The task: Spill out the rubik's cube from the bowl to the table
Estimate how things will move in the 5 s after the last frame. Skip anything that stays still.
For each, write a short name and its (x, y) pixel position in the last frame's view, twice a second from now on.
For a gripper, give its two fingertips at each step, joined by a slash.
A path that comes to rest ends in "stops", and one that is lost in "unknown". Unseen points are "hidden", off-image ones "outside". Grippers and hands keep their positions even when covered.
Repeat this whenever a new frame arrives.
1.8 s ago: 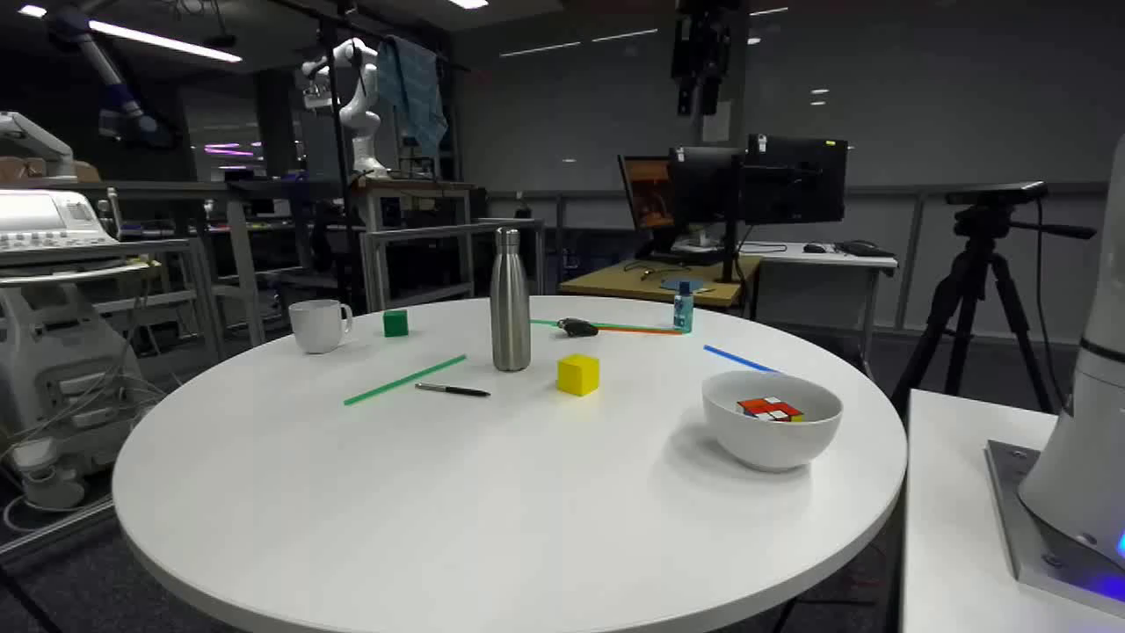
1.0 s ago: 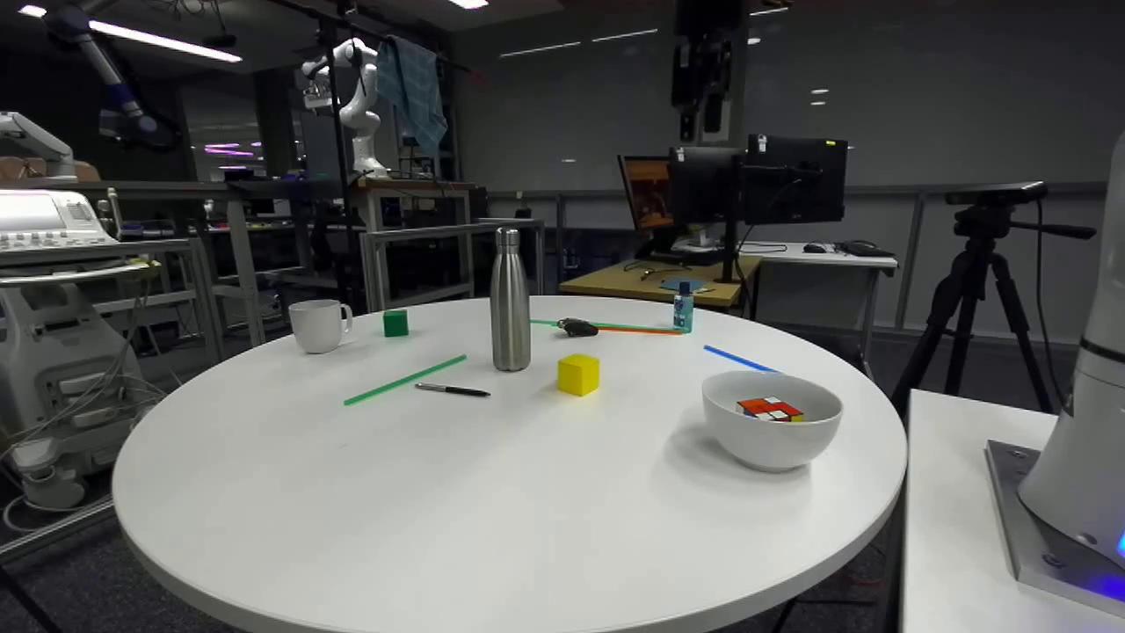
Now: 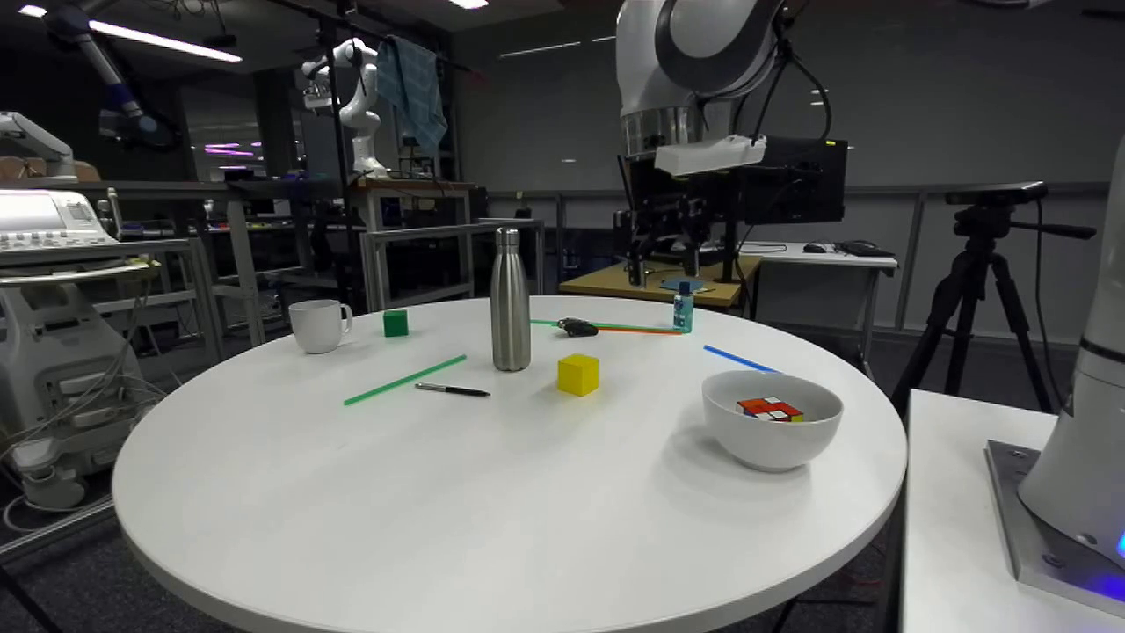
gripper: (688, 277)/(640, 289) (688, 278)/(640, 290) (675, 290)/(621, 296) (668, 313)/(605, 314) (698, 343)/(630, 346) (717, 370)/(645, 368) (717, 380)/(643, 376) (730, 405)/(656, 403) (728, 423)/(672, 424) (707, 431)/(694, 432) (705, 431)/(696, 432)

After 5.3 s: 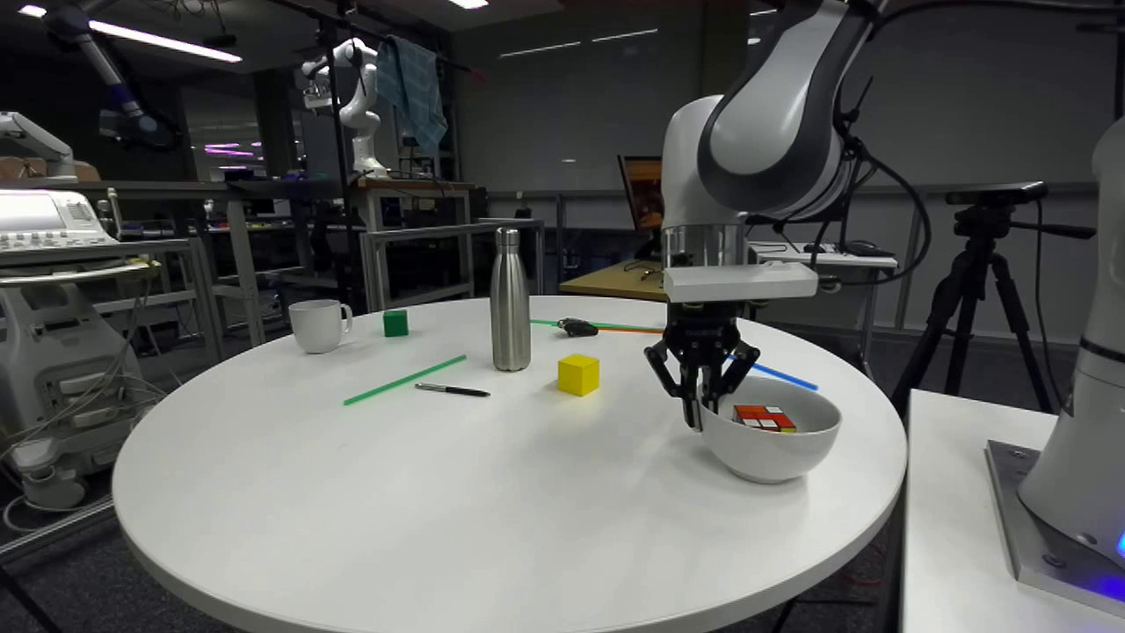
white bowl: (768, 429) (747, 422) (710, 403) (684, 391) (649, 384) (622, 379) (603, 371) (577, 366) (559, 366) (545, 368) (528, 375)
rubik's cube: (763, 433) (741, 424) (703, 406) (677, 395) (644, 388) (618, 384) (598, 375) hidden hidden hidden hidden
gripper: (703, 430)/(694, 430) (687, 418)/(678, 418) (654, 388)/(645, 388) (634, 376)/(626, 377) (599, 373)/(592, 373) (578, 370)/(570, 371) (559, 358)/(551, 358) (532, 348)/(524, 347) (513, 344)/(505, 342) (507, 347)/(499, 345) (489, 360)/(481, 359)

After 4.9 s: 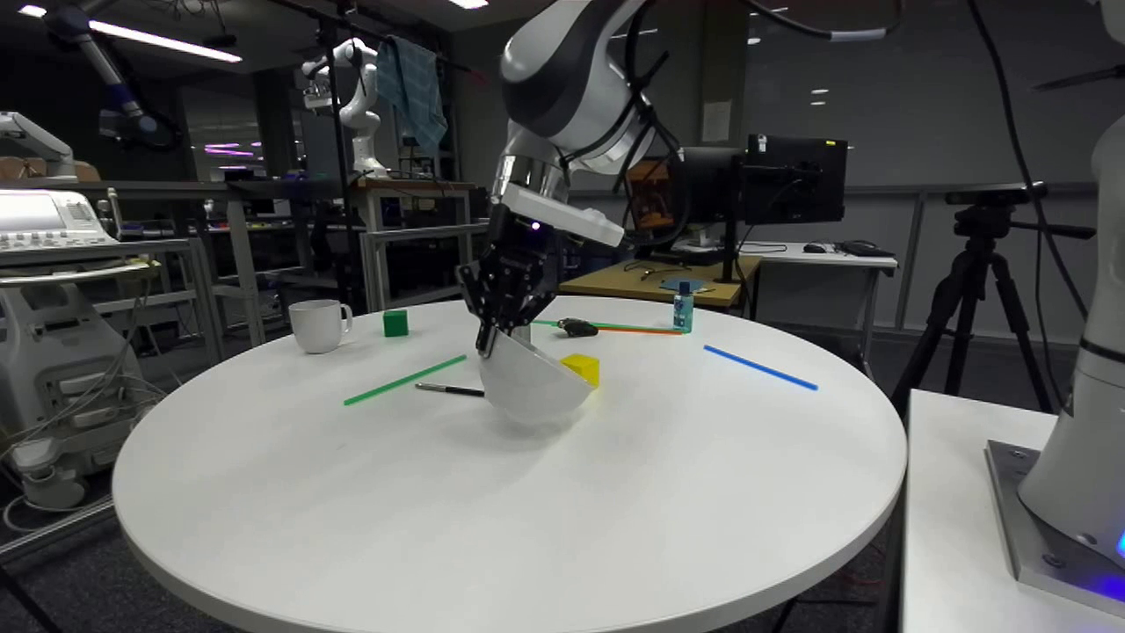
white bowl: (533, 375) (516, 378) (493, 375) (470, 379) (444, 381) (415, 374) (394, 366) (380, 357) (380, 364) (381, 372) (379, 363)
gripper: (494, 358)/(486, 357) (477, 361)/(469, 360) (454, 359)/(446, 357) (434, 360)/(426, 359) (407, 362)/(399, 361) (380, 355)/(371, 353) (363, 337)/(354, 333) (352, 325)/(344, 320) (352, 329)/(344, 324) (354, 338)/(347, 332) (349, 326)/(341, 319)

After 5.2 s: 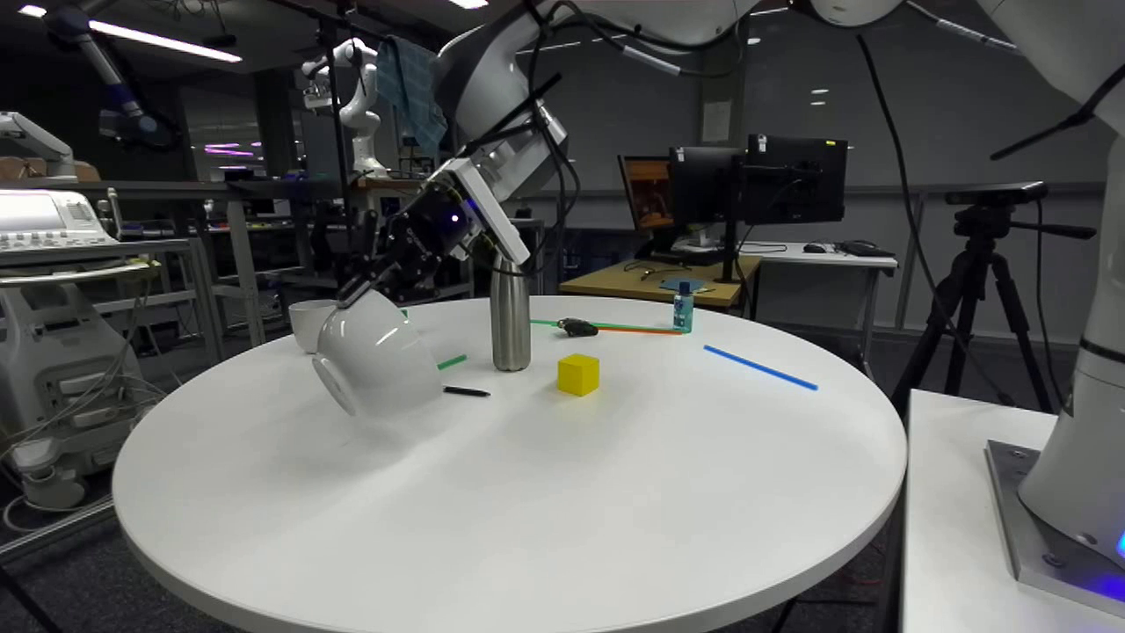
white bowl: (378, 359) (389, 345) (399, 352) (394, 359) (386, 358) (376, 344) (369, 336) (365, 331) (361, 326) (368, 335) (377, 347)
gripper: (352, 319)/(345, 312) (366, 304)/(360, 297) (375, 313)/(369, 305) (374, 330)/(369, 322) (362, 319)/(356, 310) (356, 302)/(351, 293) (352, 291)/(348, 282) stops

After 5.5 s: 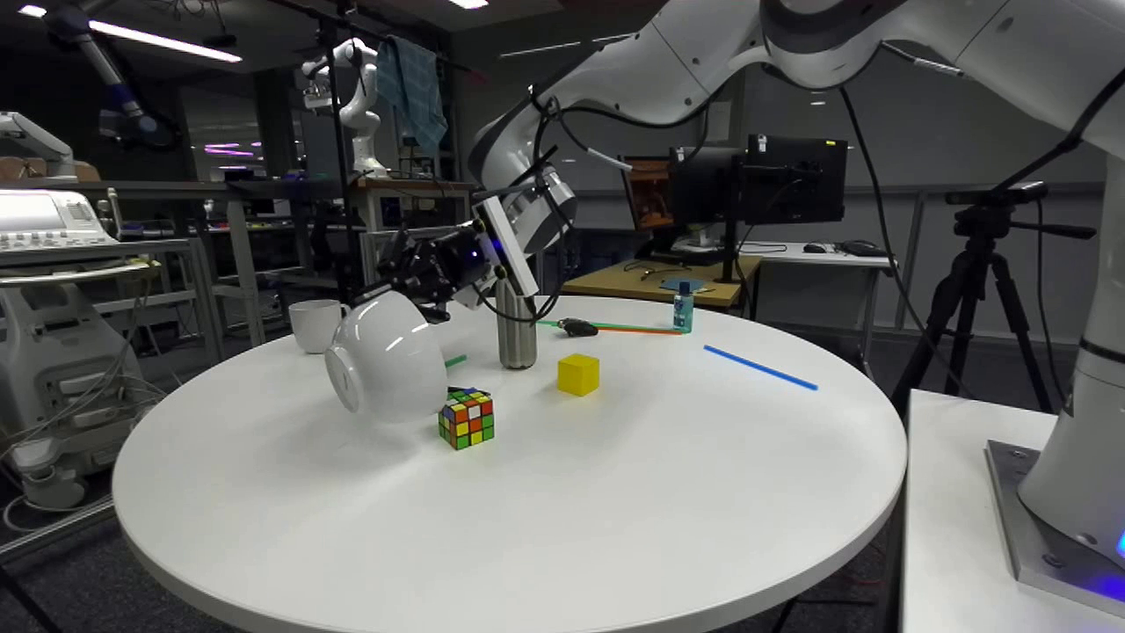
white bowl: (387, 359) (406, 384) (407, 378) (410, 369) (419, 366) (427, 363) (452, 346) (481, 326) (510, 306) (577, 326) (645, 346)
rubik's cube: (466, 418) (469, 417) (473, 415) (478, 412) (486, 410) (494, 408) stops
gripper: (367, 316)/(362, 308) (382, 350)/(376, 343) (386, 348)/(379, 341) (376, 333)/(369, 328) (385, 339)/(377, 334) (395, 344)/(388, 340) (396, 313)/(388, 310) (422, 302)/(414, 300) (476, 290)/(468, 289) (540, 291)/(533, 290) (607, 334)/(600, 335)

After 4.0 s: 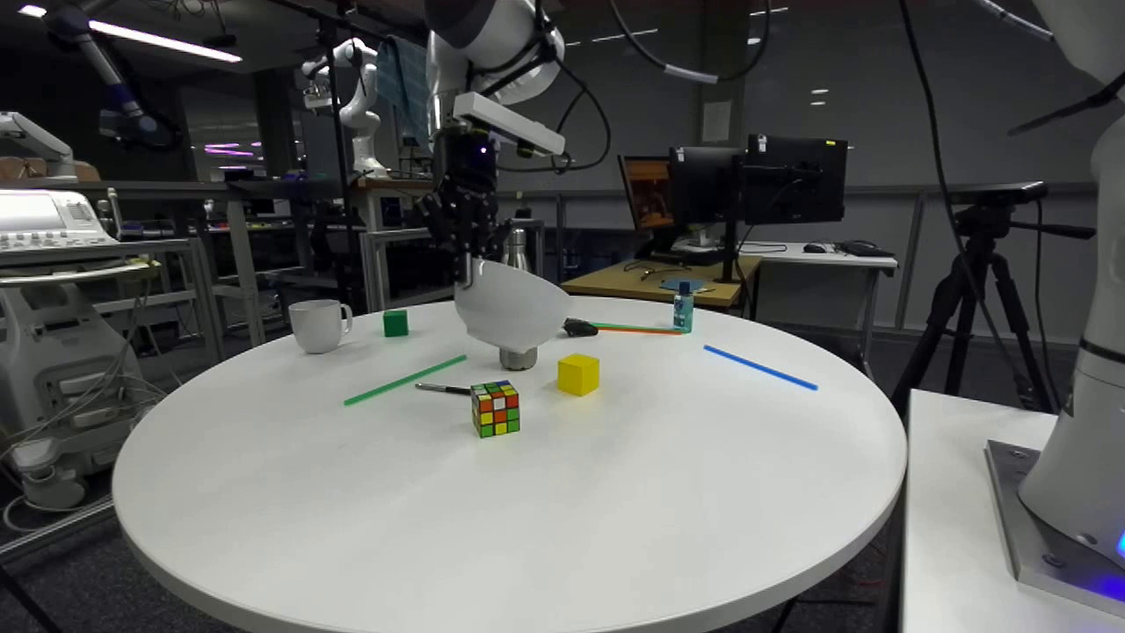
white bowl: (510, 306) (577, 326) (645, 346) (695, 352) (719, 353) (727, 352) (735, 363) (738, 380) (737, 390) stops
gripper: (476, 290)/(468, 289) (540, 291)/(533, 290) (607, 334)/(600, 335) (670, 348)/(663, 350) (686, 356)/(680, 359) (688, 358)/(682, 362) (697, 372)/(691, 375) (703, 388)/(696, 392) (715, 382)/(687, 399) (702, 358)/(646, 378) (697, 306)/(639, 323)

